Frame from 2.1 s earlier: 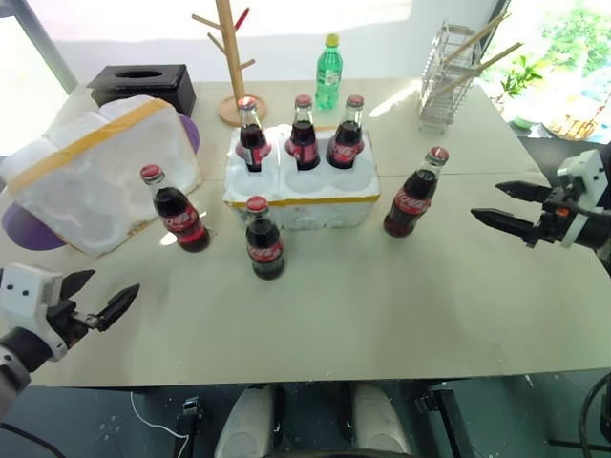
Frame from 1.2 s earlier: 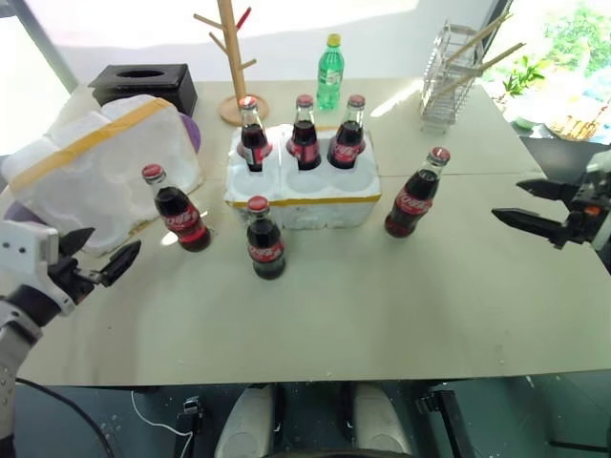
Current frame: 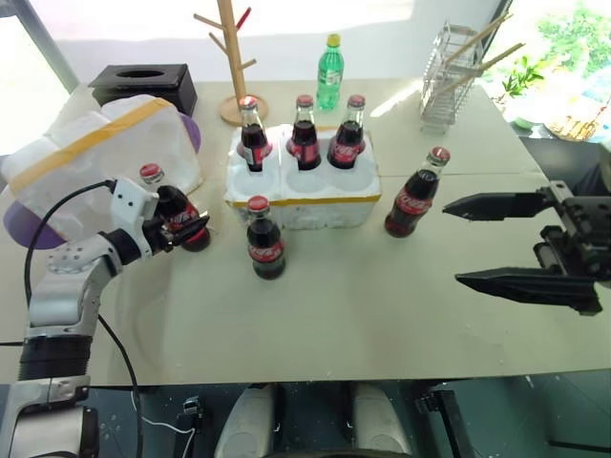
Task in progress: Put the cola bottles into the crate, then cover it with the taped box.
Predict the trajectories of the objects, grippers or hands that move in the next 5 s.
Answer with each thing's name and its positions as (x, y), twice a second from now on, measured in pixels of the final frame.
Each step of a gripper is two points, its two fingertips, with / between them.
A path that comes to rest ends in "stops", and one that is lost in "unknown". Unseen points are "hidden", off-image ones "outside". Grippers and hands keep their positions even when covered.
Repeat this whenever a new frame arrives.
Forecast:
glass cola bottle: (179, 211) (186, 171) (222, 127) (247, 163) (244, 172) stops
glass cola bottle: (264, 241) (264, 241) (264, 241) (264, 241) (264, 241) (264, 241) (263, 242) (265, 232) (296, 182) (298, 150) (298, 169)
left gripper: (180, 200)/(209, 217) (195, 170)/(224, 187) (238, 132)/(260, 150) (242, 145)/(258, 171) (197, 131)/(218, 170) (176, 201)/(190, 244) (181, 200)/(195, 244) (186, 200)/(200, 244) (196, 195)/(211, 239) (208, 178)/(226, 222) (215, 171)/(235, 214)
right gripper: (442, 210)/(454, 277) (436, 205)/(443, 268) (427, 199)/(424, 258) (406, 200)/(398, 255) (361, 207)/(352, 254) (295, 215)/(290, 259) (266, 226)/(261, 268) (257, 218)/(251, 249) (287, 174)/(279, 200) (296, 143)/(282, 167) (310, 157)/(287, 184)

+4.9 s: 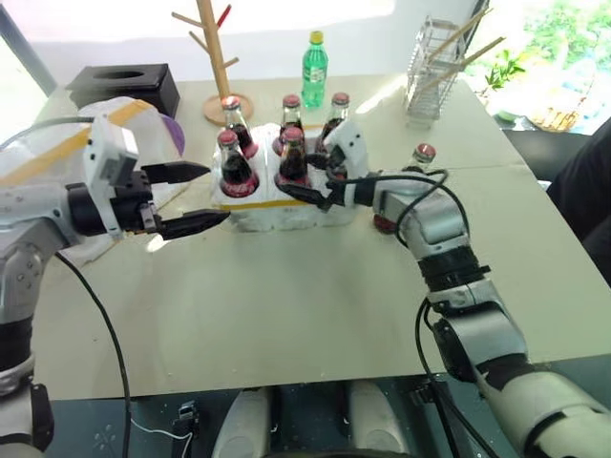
glass cola bottle: (411, 196) (411, 196) (411, 196) (411, 196) (417, 190) (374, 104) (349, 162) (346, 167) stops
white foam box with yellow tape and purple handles: (99, 174) (99, 174) (99, 174) (99, 174) (99, 174) (99, 174) (99, 174) (99, 174) (99, 174) (97, 173) (108, 147)
left gripper: (211, 170)/(231, 213) (236, 172)/(253, 216) (263, 173)/(276, 219) (276, 176)/(286, 223) (273, 174)/(284, 220) (266, 170)/(281, 216) (255, 172)/(268, 218) (212, 173)/(230, 219) (21, 188)/(44, 238) outside (38, 193)/(58, 211)
right gripper: (302, 156)/(278, 186) (359, 171)/(331, 192) (420, 187)/(386, 203) (420, 183)/(392, 196) (415, 179)/(390, 192) (367, 102)/(339, 118) (344, 157)/(326, 177) (392, 133)/(364, 159) (402, 111)/(392, 174) (388, 113)/(384, 179) (394, 123)/(386, 185)

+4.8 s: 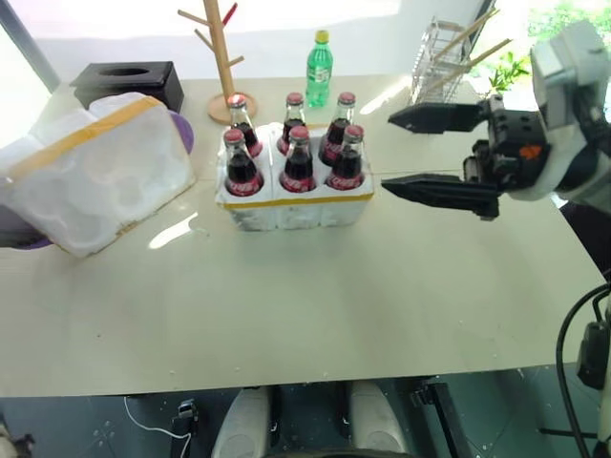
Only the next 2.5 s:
white foam box with yellow tape and purple handles: (95, 173) (128, 109) (161, 46) (232, 14) (268, 74) (304, 134)
left gripper: (27, 221)/(48, 238) (56, 152)/(74, 170) (85, 82)/(101, 103) (132, 43)/(146, 65) (173, 92)/(182, 112) (213, 141)/(218, 159)
right gripper: (388, 120)/(381, 183) (403, 128)/(394, 187) (418, 136)/(407, 191) (433, 145)/(417, 196) (436, 151)/(418, 200) (438, 156)/(419, 203)

